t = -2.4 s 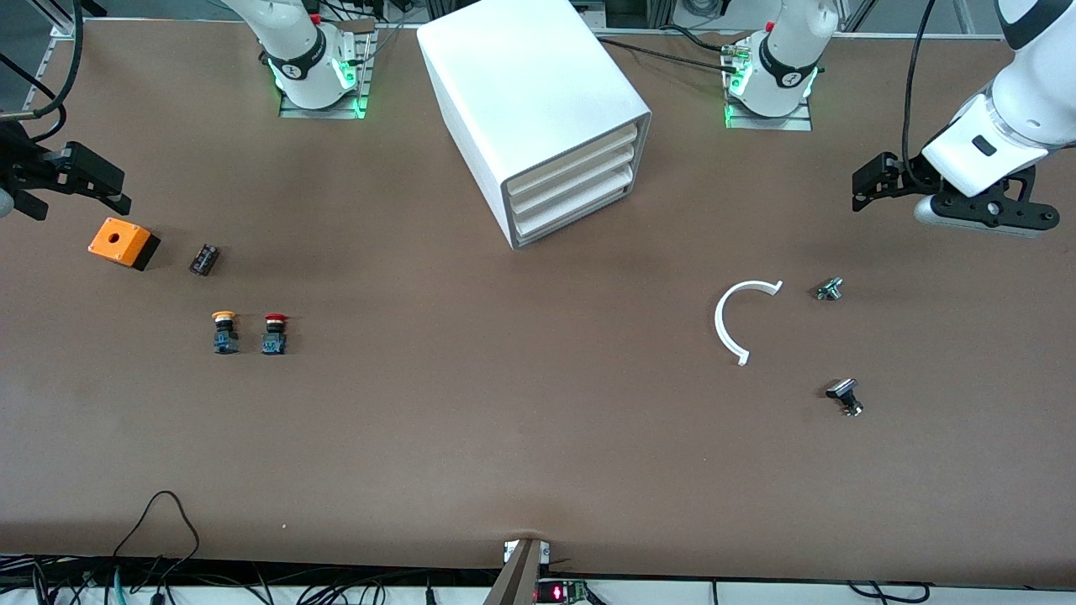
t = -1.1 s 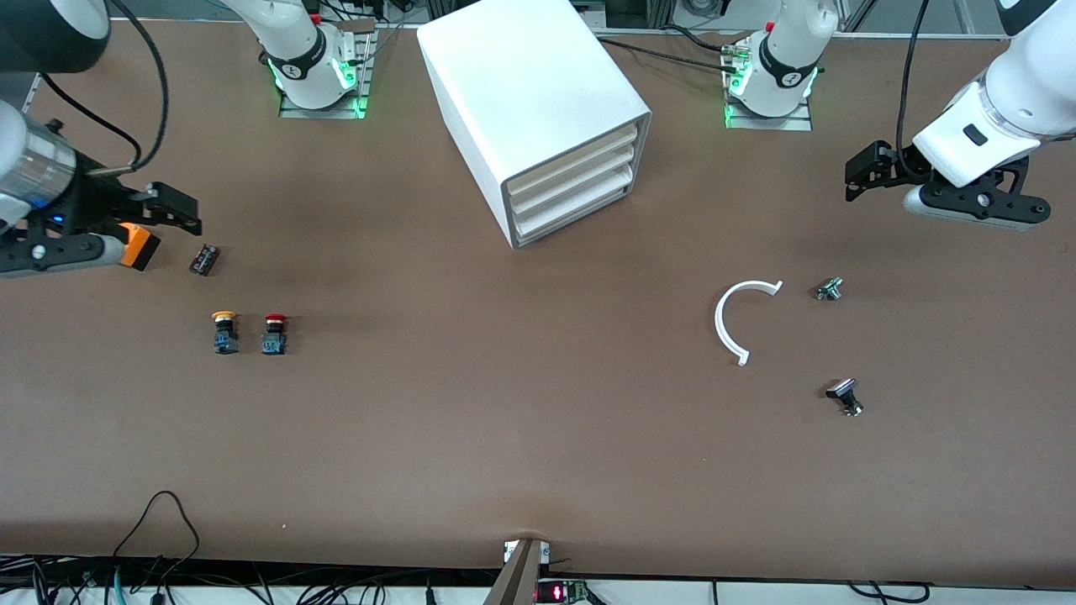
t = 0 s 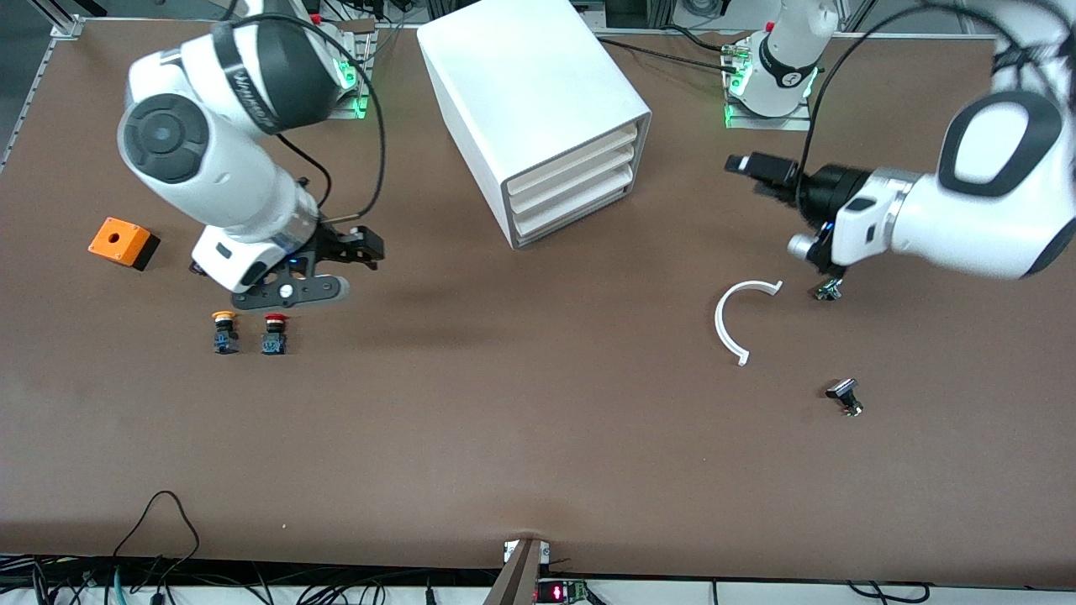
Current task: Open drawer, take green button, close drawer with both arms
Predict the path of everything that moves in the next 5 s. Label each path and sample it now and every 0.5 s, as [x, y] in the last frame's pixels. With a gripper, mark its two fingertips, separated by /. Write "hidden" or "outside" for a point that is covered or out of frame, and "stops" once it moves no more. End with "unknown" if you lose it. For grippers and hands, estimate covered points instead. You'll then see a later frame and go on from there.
white drawer: [553, 178] [553, 178] [553, 178] [553, 178] [553, 178] [553, 178] [573, 201] [592, 223] stops
robot's left gripper: [727, 163]/[754, 185] [680, 199]/[688, 225] [622, 209]/[625, 231] [600, 201]/[600, 220] [590, 192]/[591, 204] [589, 192]/[589, 197] [604, 214]/[604, 219] [630, 250]/[631, 255] [642, 244]/[643, 267] [680, 243]/[688, 268] [712, 243]/[743, 253]
robot's right gripper: [311, 272]/[370, 265] [376, 282]/[431, 276] [420, 277]/[475, 274] [441, 274]/[495, 271] [444, 272]/[499, 270] [452, 271]/[508, 270] [475, 276]/[531, 274] [524, 264]/[579, 262] [557, 258]/[609, 257] [569, 252]/[616, 256] [575, 236]/[620, 242]

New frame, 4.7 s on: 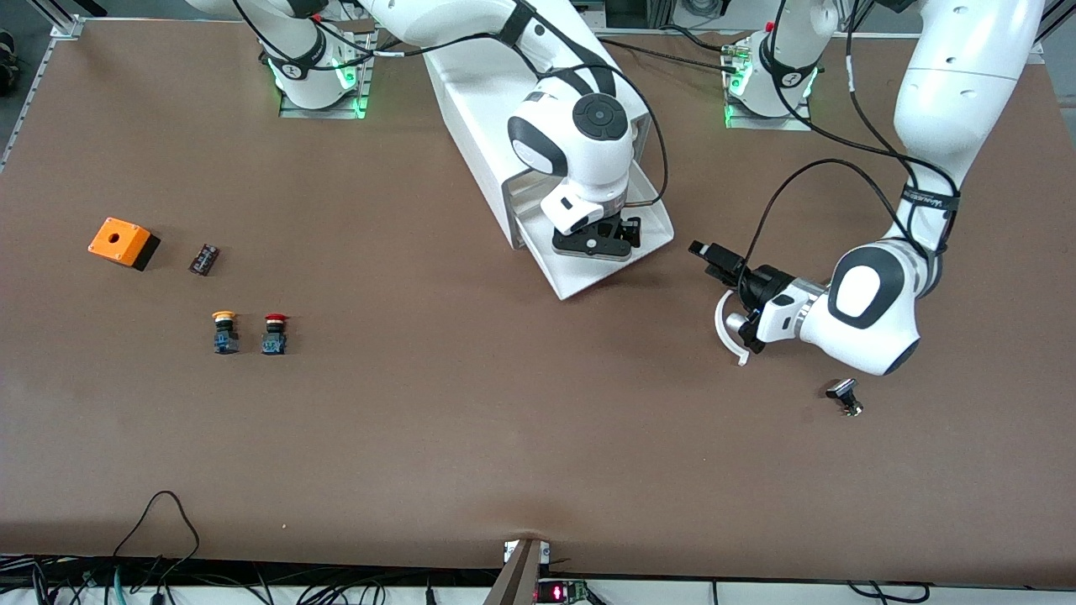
white drawer: [594, 227] [594, 227] [594, 227] [594, 227] [594, 227] [594, 227] [594, 227] [594, 227] [594, 227] [592, 224] [577, 205]
green button: hidden [591, 241] [592, 241] [590, 251] [557, 292] [482, 336] [409, 344] [346, 351] [327, 348] stops
robot's left gripper: [691, 246]/[707, 266] [710, 244]/[745, 248] [715, 248]/[754, 244] [715, 250]/[753, 246] [724, 258]/[765, 256] [725, 275]/[766, 274] [719, 292]/[758, 286] [690, 301]/[727, 289] [648, 292]/[679, 278] [627, 277]/[655, 260] [609, 256]/[639, 235]
robot's right gripper: [573, 247]/[619, 253] [574, 234]/[618, 240] [587, 236]/[606, 238] [595, 238]/[614, 240] [559, 285]/[581, 287] [471, 335]/[494, 335] [397, 348]/[419, 346] [328, 363]/[348, 359] [319, 348]/[337, 344] [299, 349]/[335, 342] [242, 340]/[289, 332]

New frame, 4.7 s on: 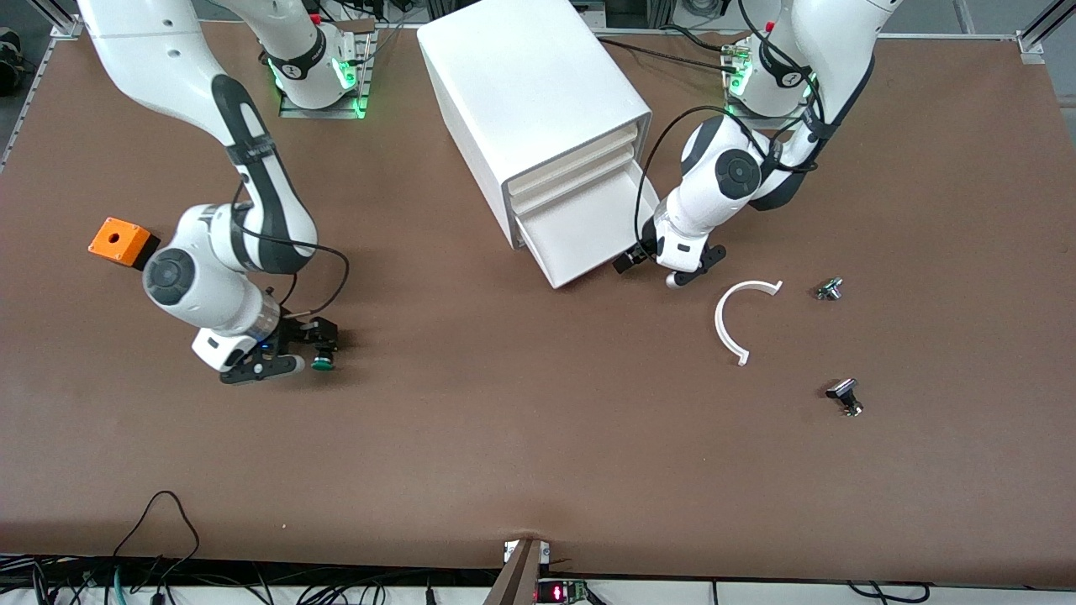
white drawer: [587, 217] [570, 197] [558, 183] stops
robot's left gripper: [617, 269]/[645, 251] [603, 247]/[632, 224] [591, 233]/[618, 207] [583, 224]/[609, 196] [581, 224]/[608, 197] [604, 240]/[639, 217] [657, 249]/[710, 242] [749, 262]/[807, 275] [813, 235]/[876, 257] [845, 221]/[908, 234] [847, 212]/[907, 218]
robot's right gripper: [285, 352]/[329, 344] [215, 327]/[264, 319] [166, 275]/[222, 266] [145, 225]/[210, 221] [101, 201]/[170, 199] [90, 192]/[161, 190] [74, 189]/[146, 192] [81, 189]/[153, 191] [81, 197]/[152, 201] [91, 203]/[160, 207] [89, 206]/[159, 210]

